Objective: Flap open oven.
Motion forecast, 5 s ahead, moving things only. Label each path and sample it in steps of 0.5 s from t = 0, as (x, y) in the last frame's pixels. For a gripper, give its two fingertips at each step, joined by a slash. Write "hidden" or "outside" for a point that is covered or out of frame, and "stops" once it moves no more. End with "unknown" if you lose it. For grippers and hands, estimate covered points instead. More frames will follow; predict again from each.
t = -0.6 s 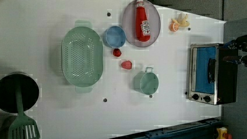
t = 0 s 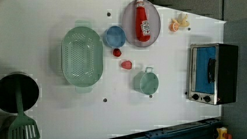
blue toaster oven door: (205, 70) (205, 70) (205, 70) (205, 70) (205, 70) (205, 70) (205, 70) (204, 70) (203, 70) (197, 70) (190, 70)
robot gripper: outside outside (232, 89)/(230, 86) (236, 84)/(234, 83) (234, 77)/(231, 77) (222, 75)/(219, 75) (214, 73)/(212, 73) (212, 72)/(210, 72) (208, 72)/(205, 72) (196, 72)/(193, 72) (183, 71)/(180, 71)

